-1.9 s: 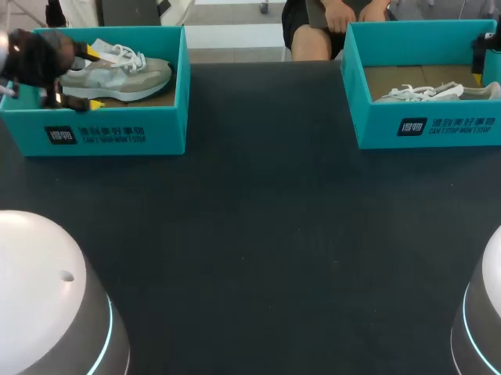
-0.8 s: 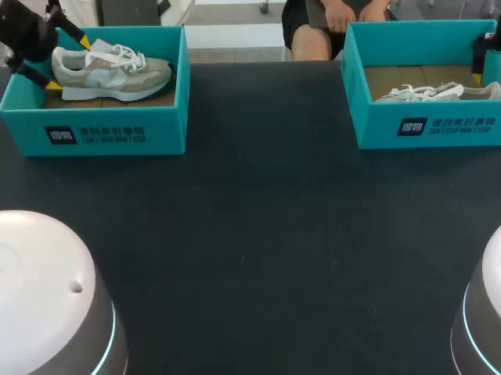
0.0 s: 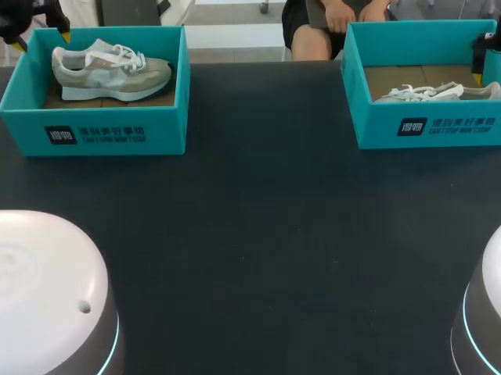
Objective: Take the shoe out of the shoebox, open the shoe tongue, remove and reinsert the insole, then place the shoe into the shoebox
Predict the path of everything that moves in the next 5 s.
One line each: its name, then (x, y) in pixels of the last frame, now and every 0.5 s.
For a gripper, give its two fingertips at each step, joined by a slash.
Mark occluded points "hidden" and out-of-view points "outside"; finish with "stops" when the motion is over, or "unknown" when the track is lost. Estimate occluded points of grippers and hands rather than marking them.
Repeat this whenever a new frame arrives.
beige and white sneaker: (111, 73) (111, 73) (111, 73) (111, 73) (111, 73) (111, 73) (111, 73) (111, 73) (111, 73) (106, 68) (92, 41)
robot's left gripper: (67, 45)/(28, 53) (66, 40)/(26, 46) (64, 38)/(27, 39) (75, 50)/(41, 48) (77, 51)/(42, 49) (76, 60)/(45, 57) (69, 67)/(48, 65) (70, 70)/(50, 68) (66, 80)/(53, 78) (58, 75)/(52, 74) (37, 49)/(30, 48)

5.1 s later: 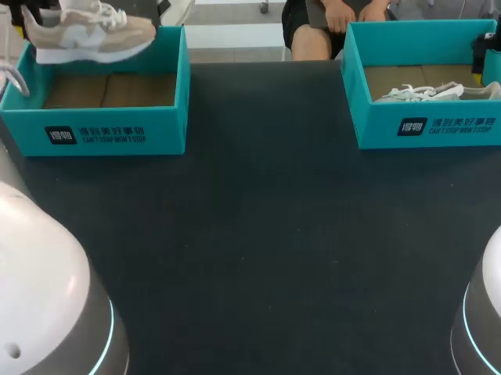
beige and white sneaker: (88, 33) (80, 9) (91, 2) (110, 0) (141, 19) (165, 41) (173, 53) (207, 90) (273, 140) (310, 172) (303, 198)
robot's left gripper: (33, 42)/(26, 41) (20, 14)/(13, 13) (26, 9)/(19, 8) (47, 12)/(39, 12) (79, 39)/(71, 39) (93, 53)/(84, 52) (96, 64)/(87, 63) (123, 103)/(113, 103) (192, 149)/(182, 148) (226, 175)/(217, 174) (224, 201)/(215, 200)

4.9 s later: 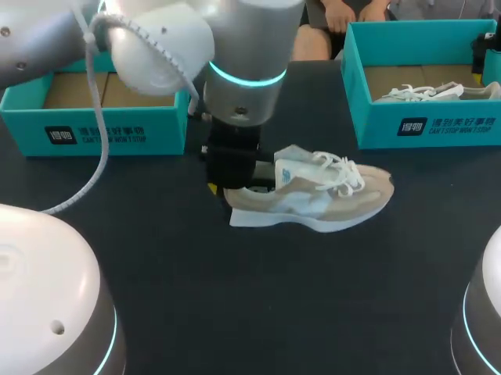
beige and white sneaker: (305, 191) (296, 224) (293, 230) (291, 236) stops
robot's left gripper: (226, 193)/(217, 192) (222, 223)/(214, 222) (219, 236)/(211, 236) (224, 243)/(209, 242) (242, 232)/(203, 233) (231, 206)/(185, 219) (206, 203)/(159, 220) (176, 185)/(138, 214) (149, 178)/(124, 214) (130, 188)/(117, 223) (127, 210)/(121, 247)

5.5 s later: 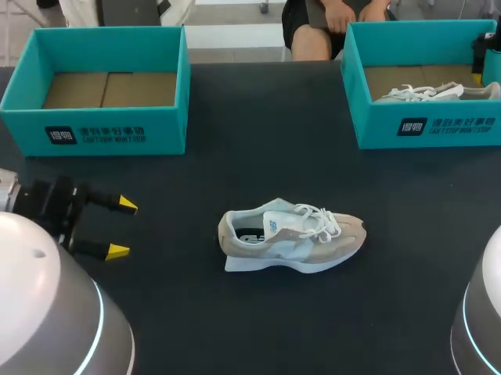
robot's left gripper: (135, 216)/(129, 252) (135, 216)/(129, 252) (163, 222)/(163, 258) (200, 222)/(202, 258) (223, 227)/(227, 263) (233, 230)/(237, 265) (237, 232)/(243, 267) stops
robot's right gripper: (481, 85)/outside (481, 85)/outside (481, 85)/outside (481, 85)/outside (481, 85)/outside (481, 85)/outside (481, 85)/outside (481, 85)/outside (481, 85)/outside (479, 87)/outside (433, 87)/(478, 92)

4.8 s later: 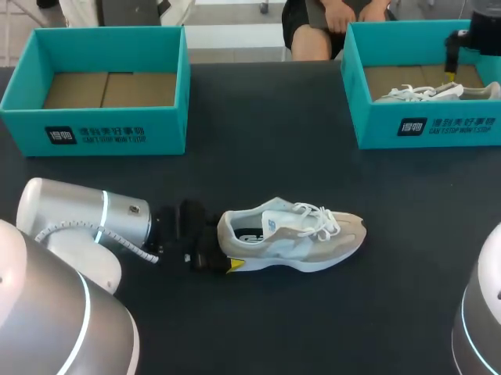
robot's right gripper: (455, 85)/(499, 89) (402, 101)/(447, 109) (343, 135)/(388, 145) (296, 166)/(343, 172) (285, 170)/(331, 175) (286, 187)/(333, 186) (261, 205)/(305, 202) (259, 218)/(301, 212) (257, 230)/(297, 220) (271, 237)/(308, 224) (285, 229)/(321, 213)

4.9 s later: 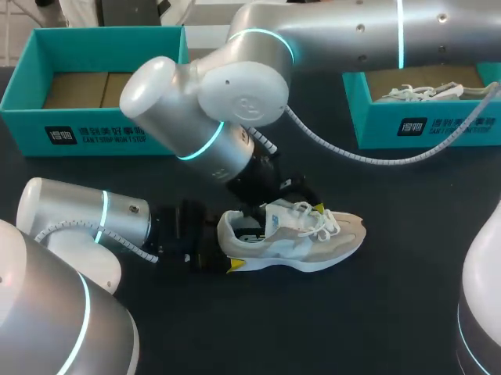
robot's right gripper: (284, 232)/(320, 216) (295, 220)/(311, 214) (314, 214)/(315, 213) (343, 216)/(345, 216) (348, 229)/(372, 225) (336, 201)/(379, 197) (298, 160)/(339, 144) (262, 146)/(269, 139) (257, 142)/(258, 142) (258, 142)/(258, 142) (255, 187)/(255, 187)

